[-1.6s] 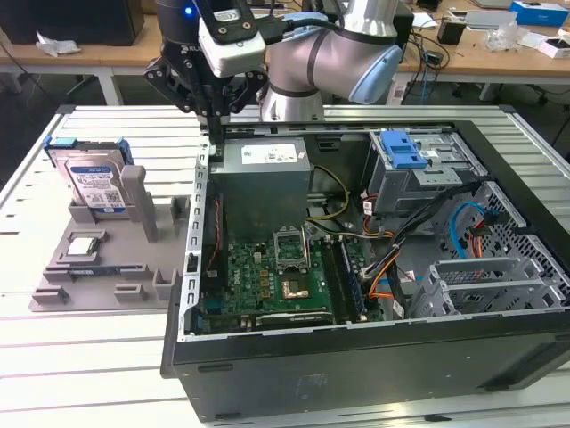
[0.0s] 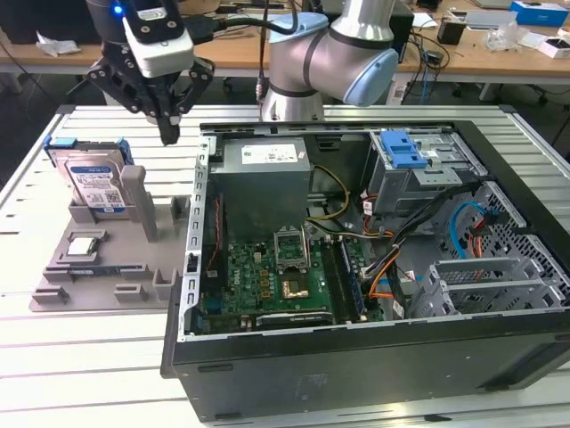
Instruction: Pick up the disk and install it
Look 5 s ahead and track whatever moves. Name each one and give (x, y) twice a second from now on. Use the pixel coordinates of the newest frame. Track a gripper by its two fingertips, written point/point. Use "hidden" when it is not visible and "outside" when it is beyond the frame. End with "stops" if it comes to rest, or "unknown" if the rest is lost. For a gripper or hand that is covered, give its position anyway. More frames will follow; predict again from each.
black two-finger gripper: (167, 144)/(174, 144) (154, 144)/(161, 144) (141, 144)/(149, 144) (130, 144)/(137, 143) (119, 144)/(126, 143) (108, 145)/(115, 143) (95, 145)/(102, 143) (83, 145)/(90, 143) (71, 145)/(78, 142) (60, 144)/(67, 141) (49, 143)/(56, 140)

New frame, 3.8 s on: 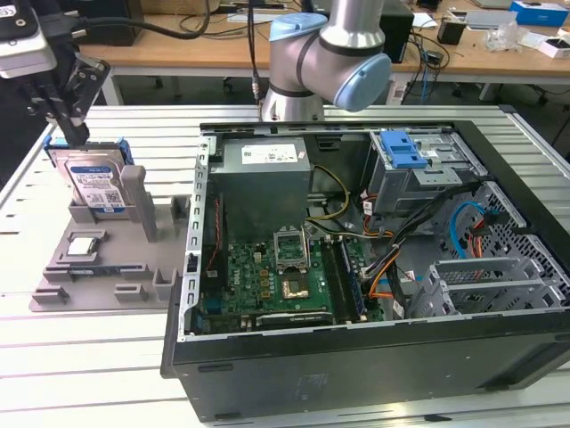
black two-finger gripper: (76, 145)/(83, 143) (65, 144)/(72, 142) (53, 143)/(61, 140) (42, 142)/(49, 139) (31, 141)/(38, 138) (26, 139)/(34, 136) stops

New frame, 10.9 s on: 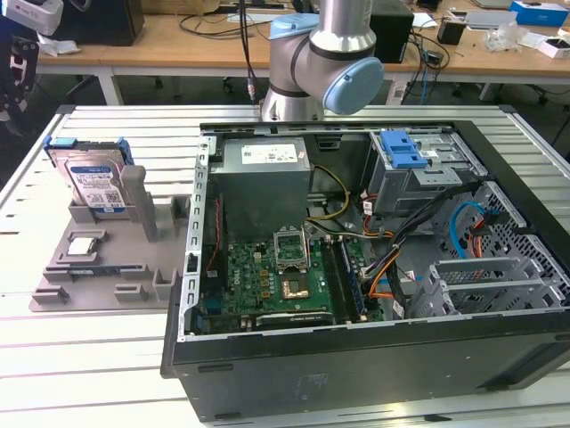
black two-finger gripper: (22, 136)/(28, 133) (22, 136)/(28, 133) (22, 136)/(27, 133) (22, 136)/(27, 132) (22, 136)/(27, 132) (21, 136)/(27, 132) (21, 136)/(27, 132) (21, 136)/(26, 132) (21, 136)/(25, 132) (20, 138)/(26, 130) (12, 150)/(34, 119)

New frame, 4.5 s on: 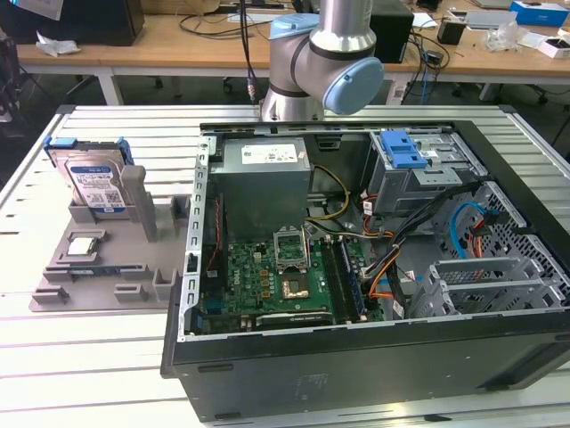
black two-finger gripper: (20, 138)/(26, 130) (12, 150)/(34, 119) (9, 155)/(38, 114) (8, 156)/(38, 113) (9, 156)/(39, 113) (9, 155)/(39, 113) (11, 153)/(40, 112) (20, 141)/(45, 109) (30, 136)/(50, 110) (39, 136)/(57, 114) (48, 141)/(64, 119)

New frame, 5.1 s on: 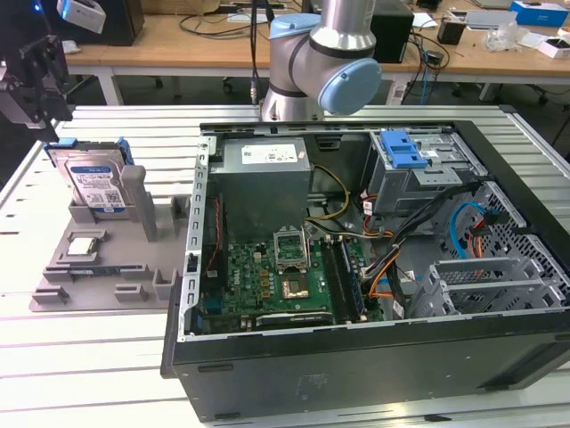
black two-finger gripper: (50, 142)/(66, 120) (55, 148)/(70, 126) (61, 153)/(75, 132) (66, 159)/(79, 138) (70, 166)/(83, 145) (74, 172)/(87, 152) (76, 176)/(89, 155) (77, 177)/(90, 157) (79, 177)/(89, 159) stops

